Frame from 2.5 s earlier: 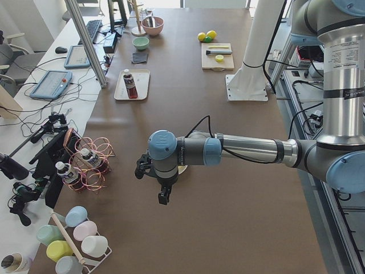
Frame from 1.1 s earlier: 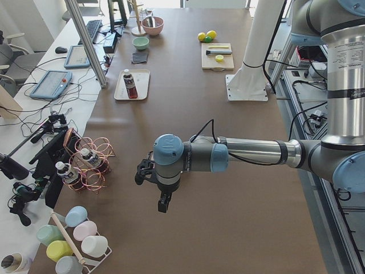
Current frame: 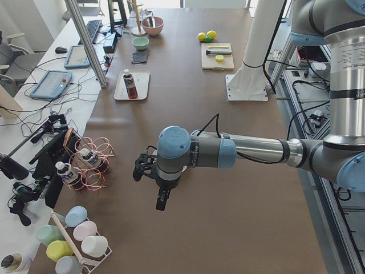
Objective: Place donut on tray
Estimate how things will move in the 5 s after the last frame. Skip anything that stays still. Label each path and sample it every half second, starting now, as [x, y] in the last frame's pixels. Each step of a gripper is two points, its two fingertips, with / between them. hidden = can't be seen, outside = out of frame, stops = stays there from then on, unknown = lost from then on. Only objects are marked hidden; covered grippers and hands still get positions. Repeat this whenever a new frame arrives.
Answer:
round cream plate: [170, 160] [170, 160] [170, 160] [170, 160] [170, 160] [170, 160] [170, 160] [170, 160] [170, 159] [168, 151] [166, 144]
golden twisted donut: hidden hidden hidden hidden hidden hidden hidden hidden [175, 158] [173, 151] [171, 143]
robot's left gripper: [161, 206]/[168, 184] [158, 203]/[162, 181] [163, 210]/[166, 187] [167, 211]/[171, 188] [168, 198]/[169, 177] [166, 184]/[169, 166] [160, 185]/[163, 168] [163, 185]/[166, 169] [164, 183]/[166, 172] [165, 177]/[165, 176] [163, 164]/[163, 164]
robot's right gripper: outside outside outside outside outside [177, 0]/outside stops

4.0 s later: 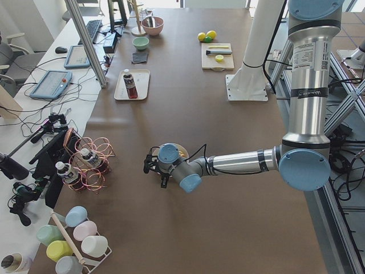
round cream plate: [170, 160] [168, 152] [166, 144] [163, 134] [155, 104] [162, 88] [168, 75] [172, 67] [173, 65] [174, 62] [175, 61]
golden twisted donut: [175, 159] [173, 151] [171, 144] [169, 137] hidden hidden [172, 75] [175, 67] [176, 65] [177, 62] [178, 61]
robot's left gripper: [164, 183]/[166, 172] [165, 178]/[165, 176] [164, 166]/[164, 165] [155, 145]/[155, 144] [159, 117]/[159, 116] [166, 100]/[166, 100] [176, 82]/[176, 82] [179, 75]/[179, 75] [180, 73]/[180, 73] stops
robot's right gripper: [177, 3]/outside [177, 3]/outside [176, 3]/outside [174, 3]/outside [166, 12]/[165, 8] [166, 26]/[166, 22] [173, 39]/[173, 35] [179, 48]/[178, 44] [179, 50]/[178, 46] [178, 52]/[177, 47] [177, 53]/[176, 49]

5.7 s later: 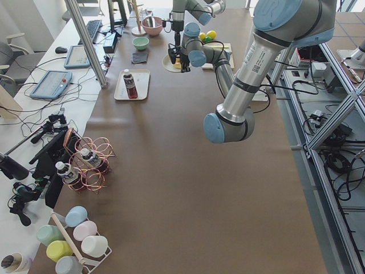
round cream plate: [175, 63] [175, 63] [175, 62] [174, 62] [173, 61] [163, 57] [150, 52] [142, 56] [136, 65] [132, 72] [131, 74]
golden twisted donut: [178, 63] [178, 63] [178, 62] [177, 62] [176, 61] hidden hidden hidden hidden [135, 72] [134, 74]
robot's left gripper: [182, 72]/[182, 72] [182, 72]/[182, 71] [182, 72]/[182, 71] [183, 73]/[181, 68] [183, 72]/[178, 60] [169, 68]/[164, 54] [165, 76]/[160, 61] [162, 90]/[158, 76] [151, 138]/[154, 122] [140, 179]/[146, 160] [139, 194]/[146, 173]
robot's right gripper: [176, 53]/[176, 50] [176, 53]/[176, 52] [176, 52]/[176, 52] [175, 52]/[175, 52] [175, 52]/[175, 52] [175, 53]/[175, 53] [164, 44]/[164, 44] [145, 48]/[145, 48] [139, 58]/[139, 58] [143, 68]/[143, 68] [141, 69]/[141, 69]

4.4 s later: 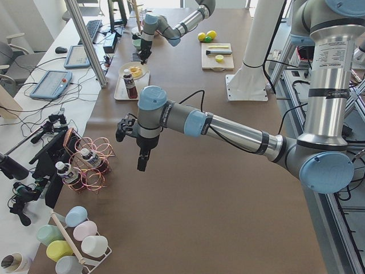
robot's left gripper: [142, 171]/[147, 153] [139, 193]/[146, 172] [140, 197]/[147, 175] [140, 204]/[147, 182] [141, 207]/[147, 184] [141, 208]/[147, 185] [151, 218]/[156, 193] [163, 234]/[166, 208] [165, 236]/[167, 211] [159, 201]/[160, 179] [160, 200]/[162, 178]
robot's right gripper: [142, 65]/[142, 65] [142, 70]/[142, 70] [138, 68]/[139, 67] [132, 59]/[137, 57] [142, 36]/[146, 30] [165, 14]/[167, 8] [180, 2]/outside outside outside outside outside

